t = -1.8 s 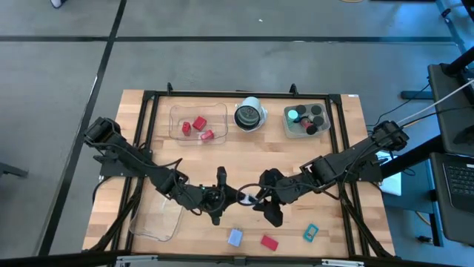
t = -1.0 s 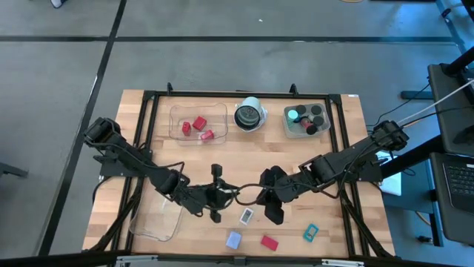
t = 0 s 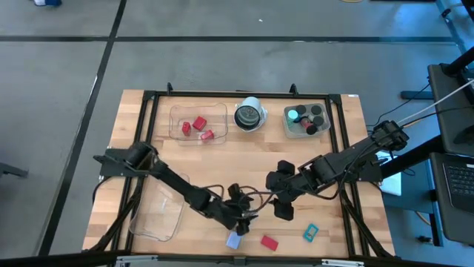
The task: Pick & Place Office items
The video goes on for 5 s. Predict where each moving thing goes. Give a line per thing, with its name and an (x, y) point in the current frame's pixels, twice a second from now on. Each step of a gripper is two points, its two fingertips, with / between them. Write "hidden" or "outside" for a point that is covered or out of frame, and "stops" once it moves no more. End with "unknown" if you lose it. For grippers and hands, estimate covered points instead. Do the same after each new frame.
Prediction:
robot's left gripper: (253, 201)/(257, 216) (251, 201)/(256, 216) (246, 205)/(250, 220) (243, 208)/(244, 219) (240, 216)/(240, 219) (203, 191)/(203, 194) (168, 193)/(169, 196) (169, 195)/(171, 197) (167, 193)/(169, 196) (164, 192)/(168, 198) (165, 190)/(169, 198)

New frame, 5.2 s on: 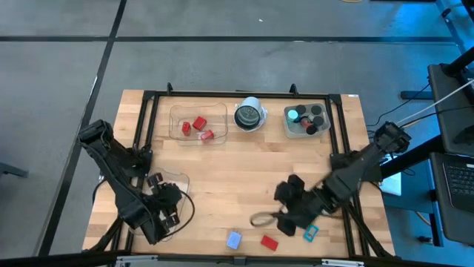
red rectangular block: (270, 243) (270, 243) (270, 242) (269, 241) (266, 232) (255, 208) (247, 190) (245, 182) (244, 176) (244, 177) hidden
robot's left gripper: (174, 190)/(177, 199) (183, 187)/(186, 196) (183, 187)/(186, 196) (183, 187)/(186, 196) (186, 184)/(190, 193) (207, 186)/(213, 198) (231, 174)/(239, 184) (237, 172)/(243, 181) (239, 172)/(243, 177) (240, 174)/(242, 177) (239, 176)/(240, 179)
robot's right gripper: (270, 214)/(274, 199) (268, 243)/(273, 225) (271, 252)/(273, 232) (269, 247)/(271, 230) (269, 242)/(271, 234) (254, 220)/(256, 211) (248, 190)/(250, 181) (245, 178)/(247, 170) (245, 177)/(246, 169) (245, 178)/(246, 169) (246, 189)/(249, 173)

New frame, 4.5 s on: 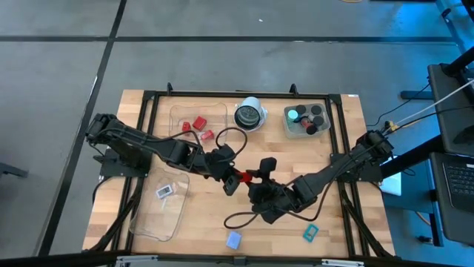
red rectangular block: (244, 177) hidden hidden hidden hidden hidden hidden hidden (162, 208) stops
robot's left gripper: (240, 174)/(242, 177) (239, 176)/(240, 179) (211, 182)/(212, 185) (167, 196)/(170, 198) (162, 206)/(164, 209) (159, 206)/(161, 208) (160, 204)/(163, 208) (159, 202)/(163, 207) (171, 190)/(175, 196) (191, 169)/(193, 176) (195, 159)/(197, 166)
robot's right gripper: (245, 178)/(246, 169) (246, 189)/(249, 173) (277, 211)/(280, 193) (281, 216)/(284, 198) (281, 216)/(284, 199) (281, 216)/(284, 198) (280, 215)/(284, 197) (285, 221)/(288, 204) (301, 224)/(312, 212) (308, 235)/(323, 232) (304, 240)/(320, 239)

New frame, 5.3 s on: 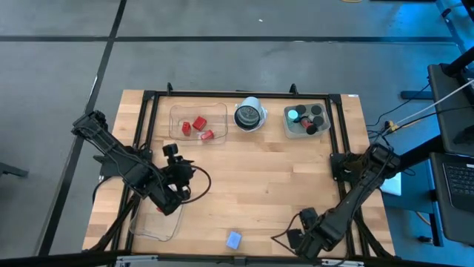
teal block with dark center: hidden hidden hidden hidden hidden hidden (276, 203) (254, 177) (246, 164) (244, 160) (242, 156)
robot's left gripper: (194, 161)/(196, 168) (193, 162)/(195, 169) (194, 162)/(195, 169) (193, 162)/(195, 169) (194, 162)/(196, 169) (196, 160)/(199, 167) (213, 184)/(215, 196) (224, 162)/(229, 175) (228, 155)/(235, 162) (239, 153)/(246, 159) (239, 151)/(244, 154)
robot's right gripper: (302, 239)/(317, 236) (302, 239)/(317, 237) (297, 232)/(312, 229) (296, 232)/(309, 226) (300, 235)/(309, 228) (300, 232)/(305, 228) (275, 205)/(279, 199) (248, 185)/(250, 177) (244, 163)/(246, 156) (240, 159)/(242, 152) (241, 159)/(242, 152)

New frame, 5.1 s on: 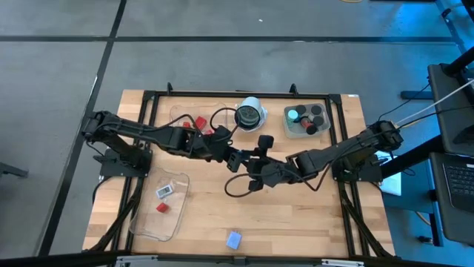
robot's left gripper: (240, 152)/(244, 155) (241, 154)/(243, 156) (241, 155)/(243, 157) (201, 173)/(203, 175) (164, 187)/(166, 189) (169, 191)/(172, 194) (170, 192)/(172, 194) (169, 191)/(173, 195) (179, 197)/(183, 203) (183, 196)/(187, 201) (186, 192)/(190, 198)
robot's right gripper: (241, 159)/(242, 152) (240, 162)/(242, 152) (254, 175)/(256, 156) (270, 186)/(273, 168) (269, 183)/(272, 165) (268, 183)/(272, 165) (267, 179)/(272, 161) (267, 178)/(272, 161) (267, 185)/(269, 167) (257, 226)/(247, 209) (247, 241)/(233, 228)

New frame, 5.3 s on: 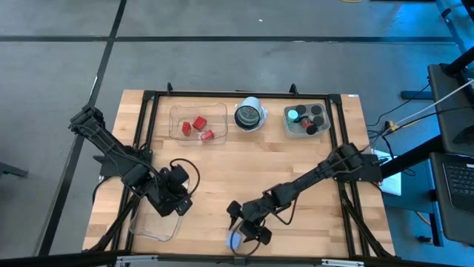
lavender rectangular block: (234, 240) (234, 240) (234, 240) (234, 229) (234, 199) (238, 172) (233, 168) (234, 166) (234, 169) (222, 145) (206, 119)
robot's left gripper: (187, 191)/(191, 196) (187, 190)/(191, 195) (188, 190)/(192, 195) (189, 188)/(193, 193) (209, 179)/(214, 188) (223, 162)/(230, 170) (231, 161)/(237, 170) (233, 165)/(235, 169) (233, 166)/(235, 170) (222, 142)/(226, 146) (195, 123)/(199, 125)
robot's right gripper: (243, 241)/(229, 229) (240, 245)/(227, 233) (240, 243)/(229, 234) (240, 238)/(233, 228) (237, 196)/(237, 183) (238, 176)/(240, 164) (233, 173)/(235, 161) (234, 170)/(237, 157) (233, 179)/(236, 160) (260, 183)/(263, 163) (269, 176)/(276, 158)

